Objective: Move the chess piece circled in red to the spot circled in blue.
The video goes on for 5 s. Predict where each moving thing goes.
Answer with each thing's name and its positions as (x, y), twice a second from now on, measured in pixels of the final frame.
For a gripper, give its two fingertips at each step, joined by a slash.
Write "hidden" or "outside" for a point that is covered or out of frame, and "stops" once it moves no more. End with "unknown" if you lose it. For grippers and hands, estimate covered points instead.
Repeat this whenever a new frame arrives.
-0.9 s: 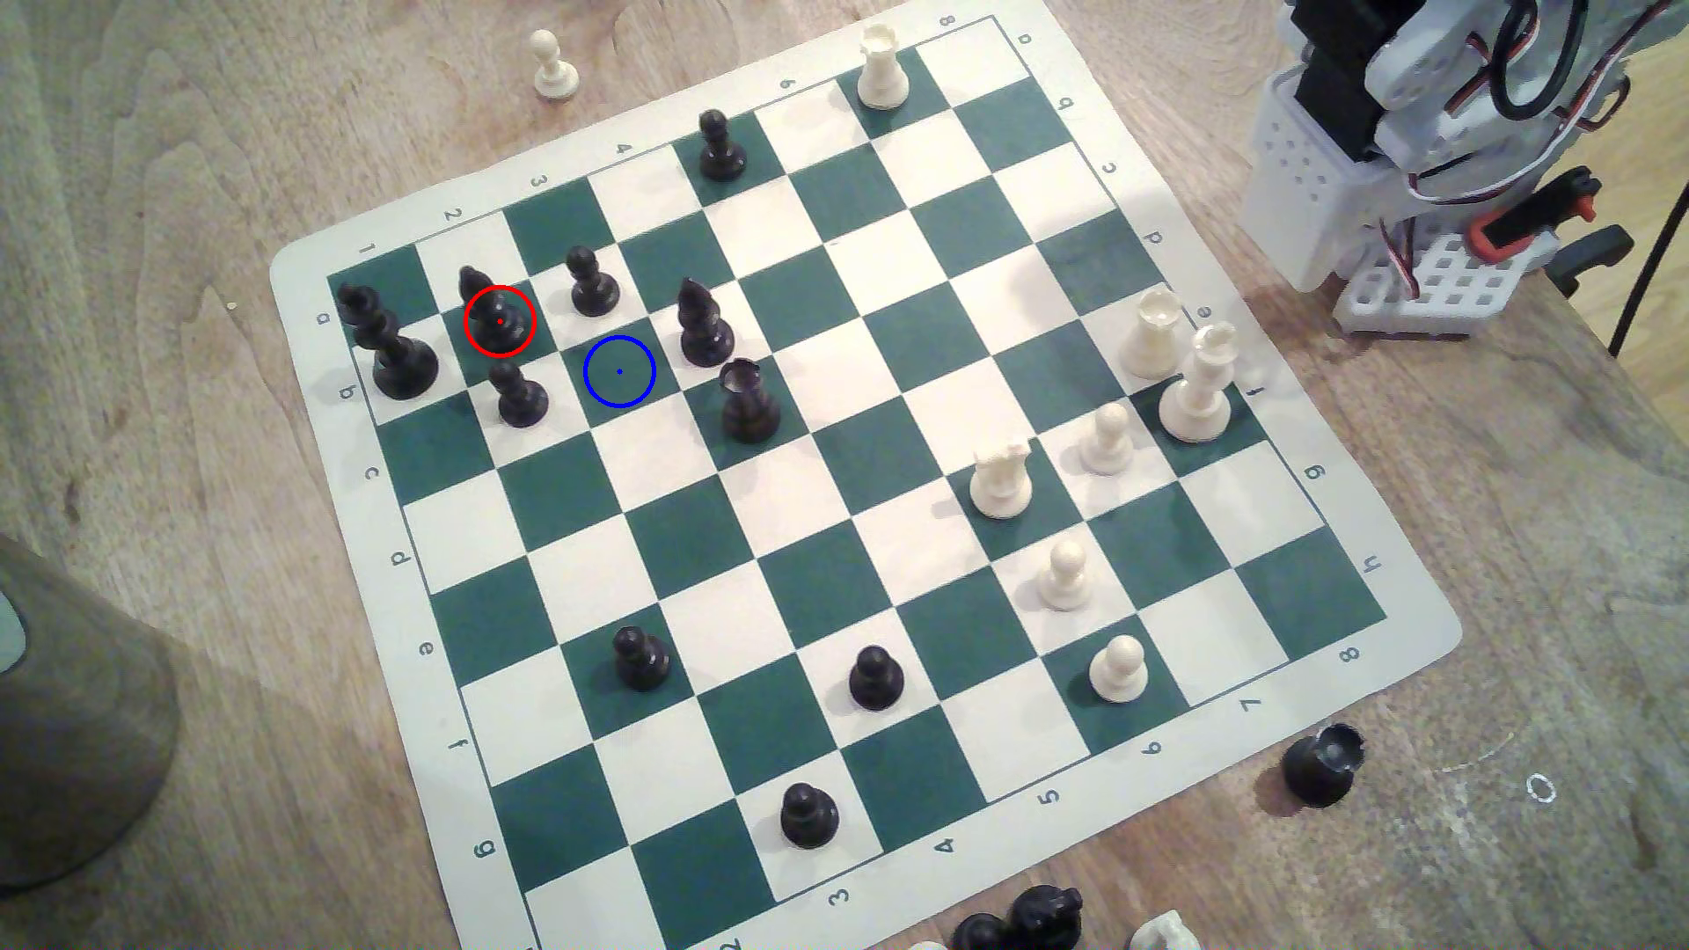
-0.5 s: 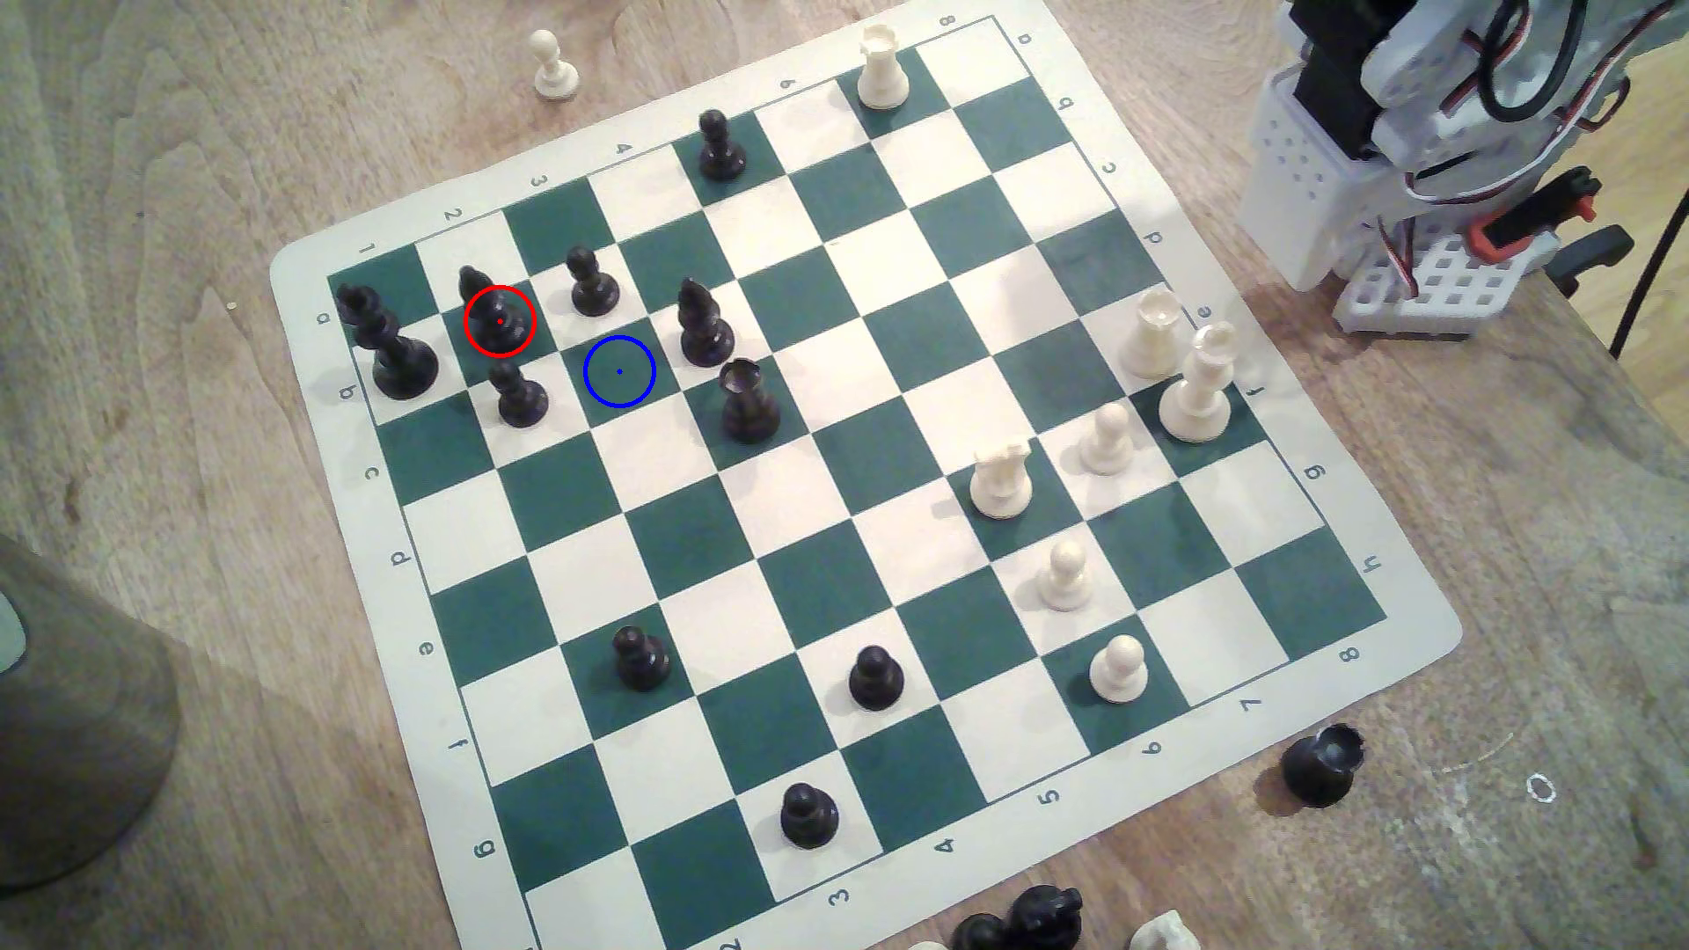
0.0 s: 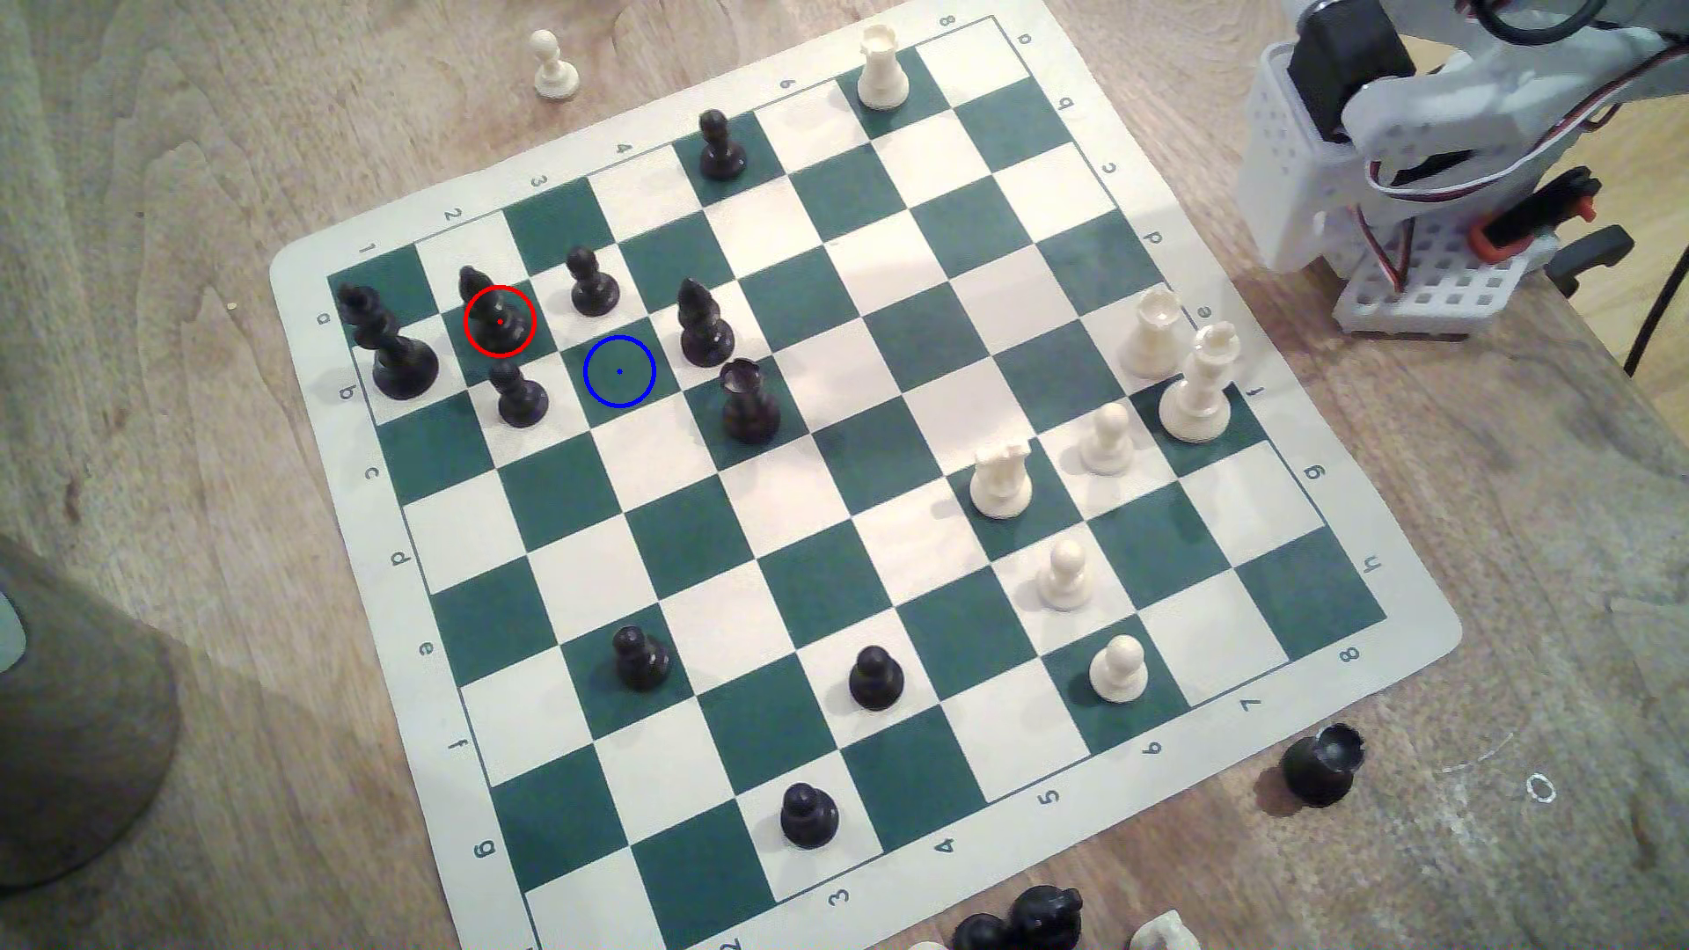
white robot gripper: outside outside outside (602, 150)/(604, 127) (584, 221)/(586, 194) (567, 295)/(572, 251) (545, 329)/(555, 261) (502, 338)/(517, 268) (471, 342)/(494, 271) (454, 343)/(484, 275) (459, 327)/(483, 283)

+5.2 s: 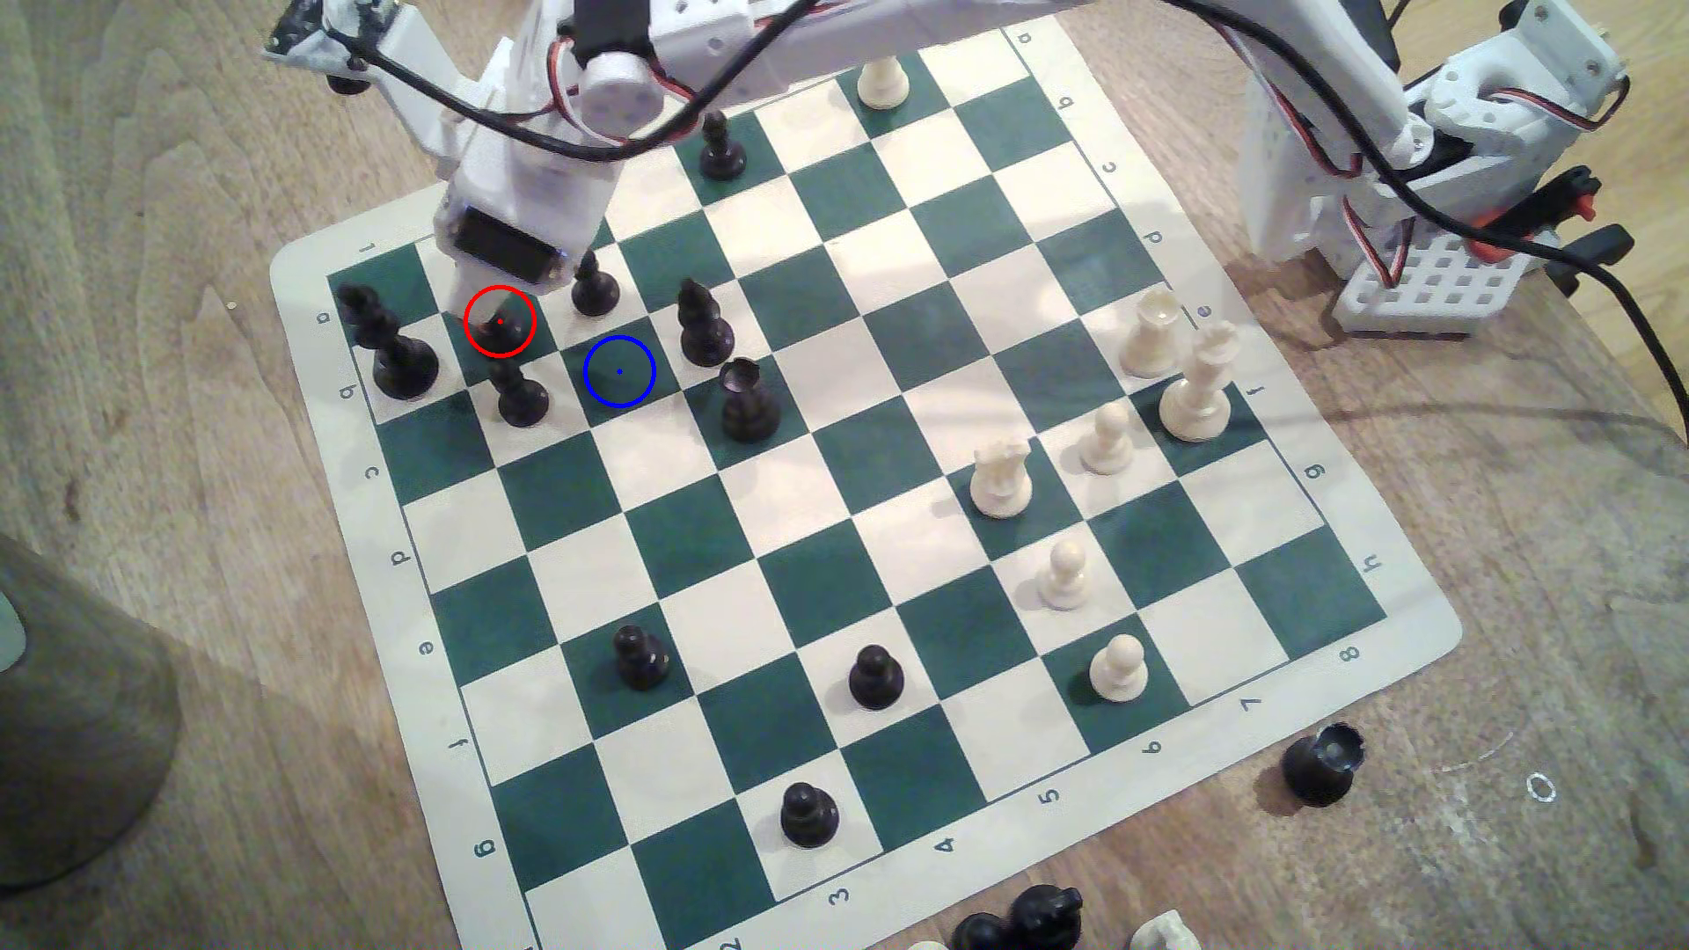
black bishop: (494, 311) (511, 299) (528, 287) (551, 292) (583, 321) (615, 351) stops
white robot gripper: (464, 317)/(483, 288) (486, 304)/(502, 275) (507, 292)/(521, 263) (534, 296)/(547, 266) (568, 322)/(581, 291) (602, 348)/(615, 317) (599, 348)/(615, 311) (596, 351)/(615, 290) (642, 355)/(652, 279) (688, 360)/(689, 267) (734, 364)/(726, 256)

